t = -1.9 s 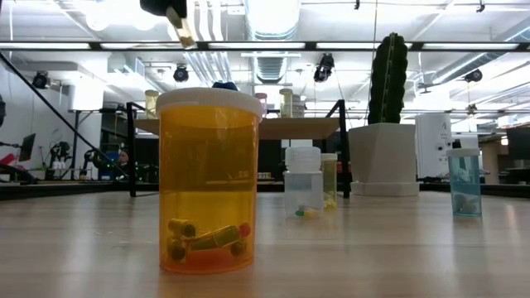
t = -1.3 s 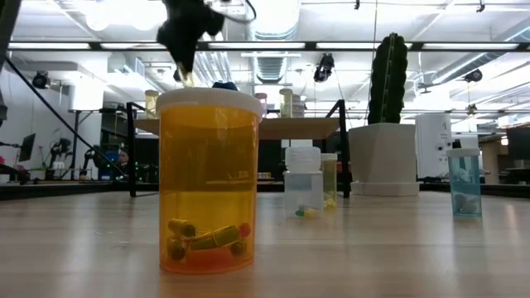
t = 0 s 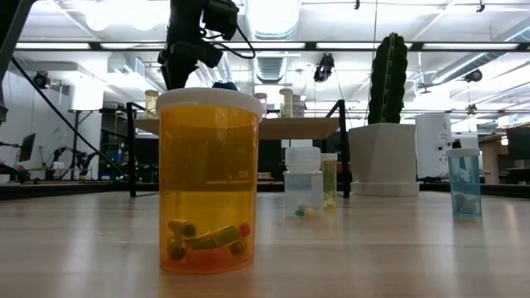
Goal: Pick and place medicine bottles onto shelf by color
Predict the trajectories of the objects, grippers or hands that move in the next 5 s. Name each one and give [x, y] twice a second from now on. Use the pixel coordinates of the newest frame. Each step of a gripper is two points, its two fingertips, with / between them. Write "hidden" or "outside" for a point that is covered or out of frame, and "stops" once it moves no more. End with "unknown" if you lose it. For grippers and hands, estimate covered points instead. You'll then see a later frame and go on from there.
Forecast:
yellow pill bottle: [326, 181] [326, 181] [326, 181] [326, 181] [326, 181] [326, 181] [312, 135] [286, 27] [269, 0] [267, 2] [264, 8]
robot's left gripper: [171, 98]/[174, 97] [171, 71]/[175, 68] outside outside outside outside outside outside outside outside outside
robot's right gripper: outside outside [338, 14]/[337, 38] [354, 101]/[345, 116] [346, 127]/[342, 138] [341, 150]/[338, 157] [329, 121]/[329, 128] outside/[292, 8] outside outside outside/[270, 4]

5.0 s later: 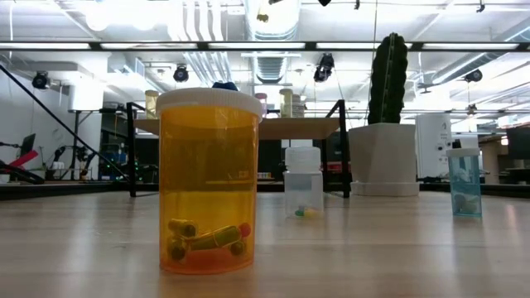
yellow pill bottle: [264, 8] [263, 12] [263, 12] [247, 30] [239, 43] [219, 37] [213, 51] [217, 79] [216, 92] [211, 95] [209, 97]
robot's right gripper: outside/[270, 4] outside/[268, 7] outside/[268, 7] [246, 16]/[253, 23] [238, 30]/[245, 37] [233, 26]/[240, 32] [212, 41]/[219, 49] [210, 69]/[217, 74] [220, 80]/[226, 83] [221, 82]/[227, 85] [204, 86]/[211, 89]

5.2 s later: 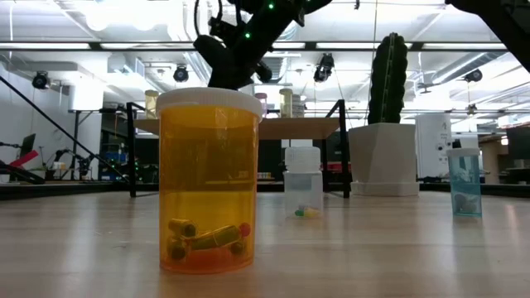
clear square pill bottle: [303, 183] [303, 183] [303, 183] [303, 183] [303, 183] [303, 183] [303, 183] [303, 183] [301, 170] [300, 130] [301, 77]
robot's right gripper: [211, 90]/[217, 92] [214, 95]/[221, 97] [214, 90]/[224, 94] outside/[239, 7] outside outside/[316, 22] [320, 89]/[308, 109] [335, 119]/[323, 132] [332, 124]/[326, 130] [282, 0]/[287, 16] [295, 46]/[303, 52]

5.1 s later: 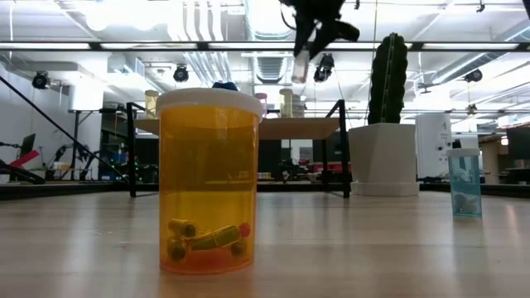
clear square pill bottle: [301, 66] [308, 98] [309, 108] [306, 105] [307, 109] stops
robot's right gripper: [297, 57]/[305, 62] [302, 95]/[310, 97] [304, 104]/[312, 106] [299, 98]/[307, 100] [297, 96]/[310, 99] outside/[293, 10] outside outside outside outside outside

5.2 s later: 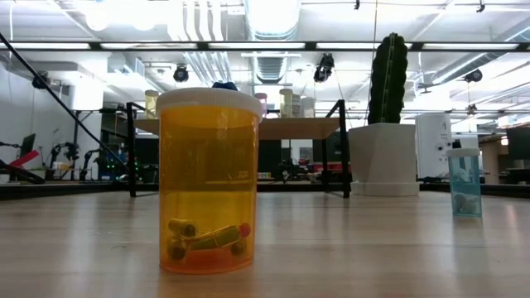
orange pill bottle: [208, 180] [208, 180] [208, 180] [209, 178] [225, 179] [237, 179] [231, 124] [226, 58] [222, 47] [208, 100] [204, 109]
robot's left gripper: outside outside [208, 86]/[162, 29] [231, 130]/[200, 86] [237, 124]/[214, 82] [253, 147]/[239, 116] [255, 127]/[247, 101] [229, 35]/[232, 15] [214, 43]/[222, 38] [208, 100]/[216, 97] [204, 107]/[213, 103]
robot's right gripper: outside outside outside outside outside outside outside outside outside outside/[317, 13] [308, 4]/[317, 18]

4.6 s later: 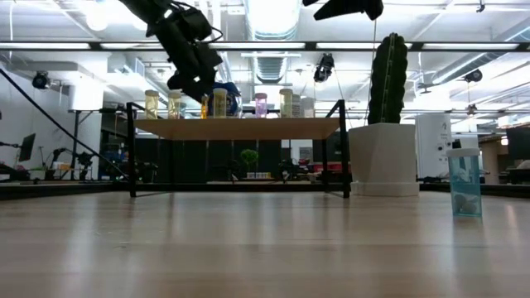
blue pill bottle: [465, 182] [465, 182] [465, 182] [465, 182] [465, 182] [465, 182] [465, 182] [460, 181] [446, 190] [446, 201] [465, 202]
robot's left gripper: [208, 102]/[215, 99] [204, 107]/[213, 103] [204, 110]/[213, 106] [203, 109]/[213, 104] [198, 98]/[209, 92] [213, 18]/[222, 0] outside outside outside outside outside
robot's right gripper: [309, 0]/[317, 15] [308, 4]/[317, 18] [309, 4]/[317, 18] [309, 4]/[317, 18] outside/[315, 15] outside/[332, 5] [441, 70]/[455, 87] [498, 117]/[504, 127] [479, 119]/[482, 128] [523, 164]/[463, 164] [512, 194]/[483, 192]

